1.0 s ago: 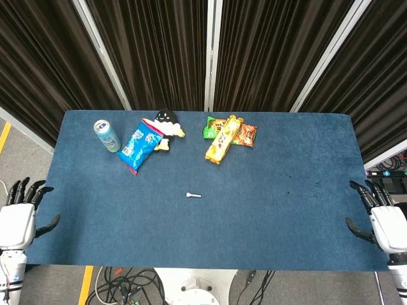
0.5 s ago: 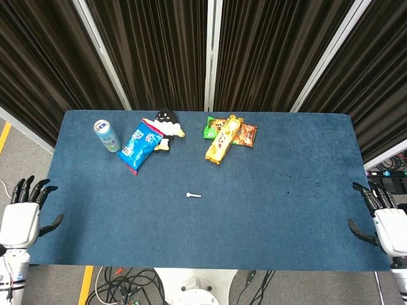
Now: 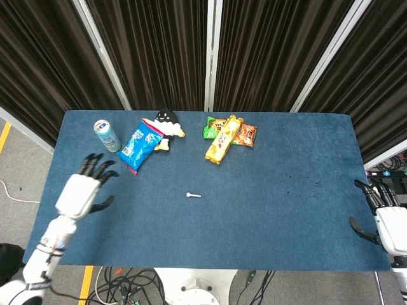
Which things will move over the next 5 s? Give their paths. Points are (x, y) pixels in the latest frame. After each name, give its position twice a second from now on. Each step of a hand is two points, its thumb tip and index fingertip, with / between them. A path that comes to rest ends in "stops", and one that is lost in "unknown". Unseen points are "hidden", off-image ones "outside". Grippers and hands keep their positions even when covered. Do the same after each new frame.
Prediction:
small white screw: (193, 195) (193, 195) (193, 195) (193, 196) (193, 198) (194, 199) (195, 193) (189, 187) (186, 186) stops
left robot hand: (113, 196)/(118, 175) (170, 194)/(176, 180) (189, 197)/(195, 188) (195, 201)/(199, 195) (195, 202)/(198, 196) (196, 202)/(198, 197) (198, 195)/(198, 190) (191, 190)/(191, 185) (187, 189)/(186, 184) (187, 191)/(188, 186) (183, 191)/(188, 169)
right robot hand: (350, 217)/(355, 180) (354, 219)/(359, 181) (355, 217)/(361, 180) (357, 218)/(362, 181) (358, 219)/(364, 181) stops

